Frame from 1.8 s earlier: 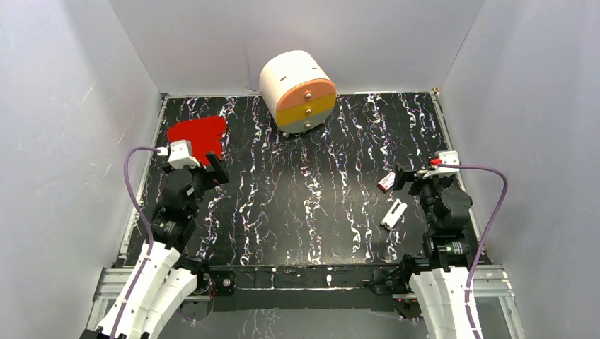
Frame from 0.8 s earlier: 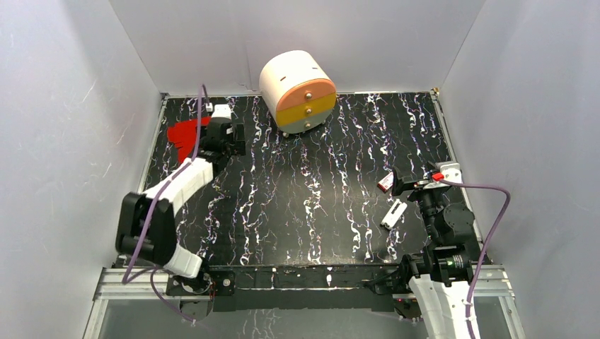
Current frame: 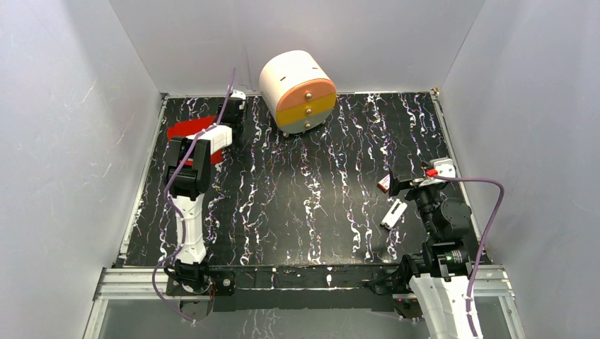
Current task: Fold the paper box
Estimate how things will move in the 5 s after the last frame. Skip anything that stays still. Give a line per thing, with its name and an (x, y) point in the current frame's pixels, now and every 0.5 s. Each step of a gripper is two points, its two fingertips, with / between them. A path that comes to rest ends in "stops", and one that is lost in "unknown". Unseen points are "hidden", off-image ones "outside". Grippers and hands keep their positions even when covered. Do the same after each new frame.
red paper box blank: (198, 141) (197, 141) (206, 145) (230, 178) (266, 204) (278, 212) (278, 212) (277, 212) (277, 212) (277, 214) (292, 212)
robot's left gripper: (220, 125)/(228, 127) (222, 126)/(224, 127) (226, 131)/(226, 131) (256, 148)/(256, 148) (294, 187)/(294, 187) (309, 191)/(322, 195) (254, 171)/(273, 171) (229, 178)/(248, 174) (230, 186)/(249, 182) (231, 186)/(250, 183) (239, 184)/(257, 180)
robot's right gripper: (391, 167)/(422, 161) (391, 167)/(422, 161) (391, 167)/(422, 161) (390, 168)/(422, 161) (388, 169)/(419, 162) (382, 170)/(411, 162) (368, 170)/(391, 166) (338, 184)/(353, 183) (310, 196)/(321, 197) (308, 199)/(310, 199) (322, 192)/(322, 192)

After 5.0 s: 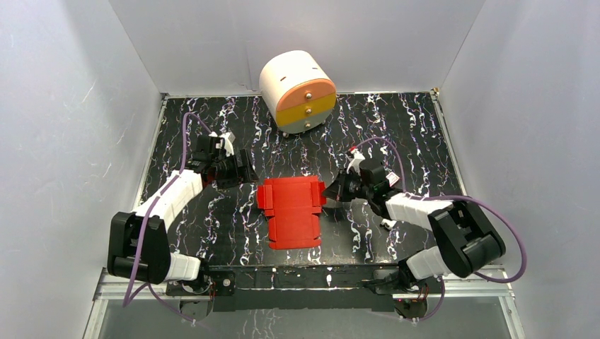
red paper box blank: (292, 212) (295, 217) (295, 218) (294, 218) (294, 218) (296, 220) (294, 220) (291, 221) (289, 221) (292, 223) (297, 228)
robot's left gripper: (240, 184)/(258, 180) (259, 187)/(269, 183) (267, 189)/(273, 186) (269, 188)/(272, 187) (271, 188)/(272, 188) (274, 189)/(274, 189) (274, 190)/(274, 190) (273, 189)/(273, 189) (273, 191)/(273, 191) (277, 191)/(277, 191) (281, 192)/(285, 193)
robot's right gripper: (323, 192)/(323, 192) (326, 198)/(326, 198) (324, 198)/(324, 198) (324, 198)/(324, 198) (324, 198)/(324, 198) (325, 201)/(325, 201) (322, 197)/(324, 197) (321, 191)/(330, 189) (321, 191)/(330, 190) (317, 191)/(326, 190) (305, 200)/(312, 199)

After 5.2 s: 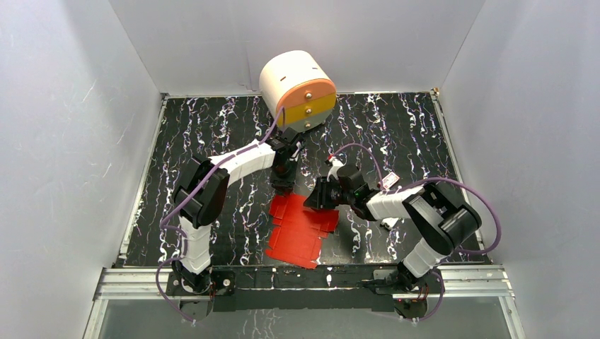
red paper box blank: (300, 230) (301, 230) (301, 230) (302, 230) (302, 230) (302, 230) (301, 229) (297, 222) (292, 216) stops
robot's left gripper: (287, 193)/(290, 194) (296, 194)/(298, 194) (296, 194)/(299, 194) (284, 184)/(293, 184) (290, 195)/(294, 195) (293, 198)/(295, 198) (294, 198)/(294, 198) (285, 186)/(285, 186) (279, 181)/(279, 181) stops
robot's right gripper: (304, 202)/(310, 202) (302, 203)/(308, 203) (303, 203)/(308, 202) (310, 192)/(319, 190) (320, 195)/(334, 192) (322, 196)/(335, 193) (322, 196)/(335, 193) (325, 194)/(340, 192) (324, 185)/(336, 185) (320, 185)/(328, 184) (319, 185)/(325, 184)

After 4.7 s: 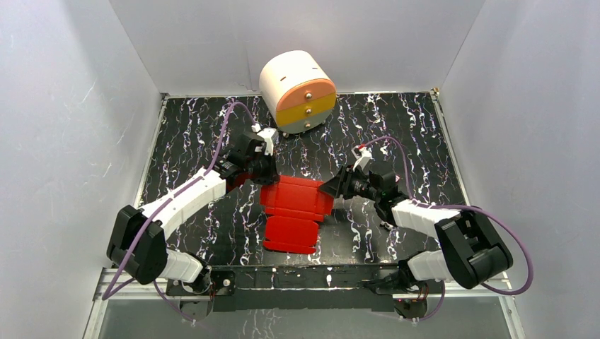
red paper box blank: (294, 213) (295, 213) (297, 213) (298, 213) (298, 214) (299, 214) (299, 214) (303, 212) (304, 214) stops
robot's left gripper: (279, 179)/(279, 179) (279, 180)/(279, 180) (279, 183)/(279, 183) (280, 181)/(280, 181) (280, 182)/(280, 182) (280, 182)/(280, 182) (280, 184)/(280, 184) (279, 185)/(283, 185) (260, 189)/(275, 185) (259, 202)/(275, 198) (262, 210)/(277, 204)
robot's right gripper: (319, 186)/(326, 185) (320, 185)/(324, 184) (319, 184)/(323, 183) (319, 183)/(323, 182) (322, 183)/(325, 182) (321, 186)/(322, 186) (320, 184)/(321, 183) (316, 176)/(317, 175) (315, 180)/(317, 179) (317, 183)/(318, 182) (318, 184)/(320, 184)

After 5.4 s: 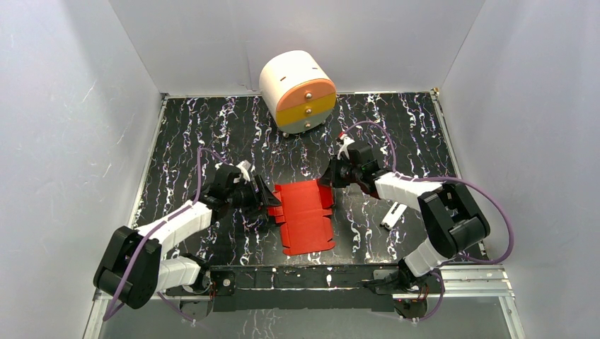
robot's left gripper: (270, 210)/(281, 204) (271, 216)/(280, 210) (277, 214)/(282, 209) (280, 212)/(282, 211) (282, 206)/(282, 206) (284, 205)/(285, 205) (288, 210)/(291, 211) (280, 207)/(291, 208) (262, 203)/(278, 199) (264, 203)/(275, 198) (274, 200)/(276, 199)
robot's right gripper: (319, 181)/(320, 181) (319, 175)/(321, 176) (319, 176)/(320, 176) (320, 172)/(321, 173) (322, 173)/(323, 174) (320, 179)/(322, 179) (318, 179)/(320, 180) (312, 179)/(321, 180) (317, 179)/(332, 179) (321, 198)/(336, 199) (321, 201)/(335, 202)

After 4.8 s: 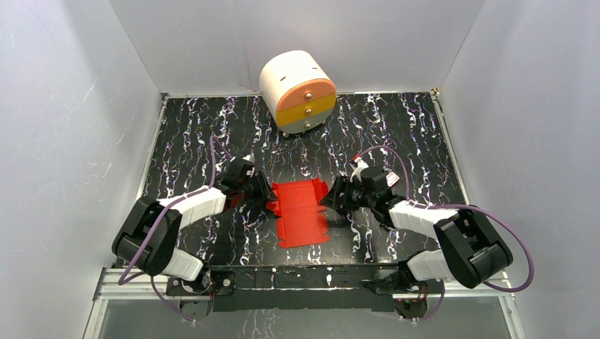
red paper box blank: (300, 212) (305, 211) (307, 211) (307, 211) (308, 207) (310, 206) (313, 202) (312, 201) (310, 204) (306, 203) (305, 207)
robot's left gripper: (270, 202)/(277, 199) (275, 194)/(275, 194) (271, 200)/(277, 196) (278, 200)/(282, 198) (281, 196)/(281, 196) (283, 193)/(283, 193) (284, 191)/(284, 191) (282, 191)/(282, 191) (280, 195)/(280, 195) (280, 190)/(280, 190) (284, 192)/(287, 192)
robot's right gripper: (321, 201)/(335, 201) (325, 201)/(339, 203) (327, 199)/(340, 200) (326, 199)/(339, 200) (327, 198)/(340, 199) (332, 198)/(344, 199) (330, 198)/(338, 198) (332, 196)/(335, 196) (332, 198)/(333, 198) (324, 197)/(325, 197) (322, 200)/(322, 200)

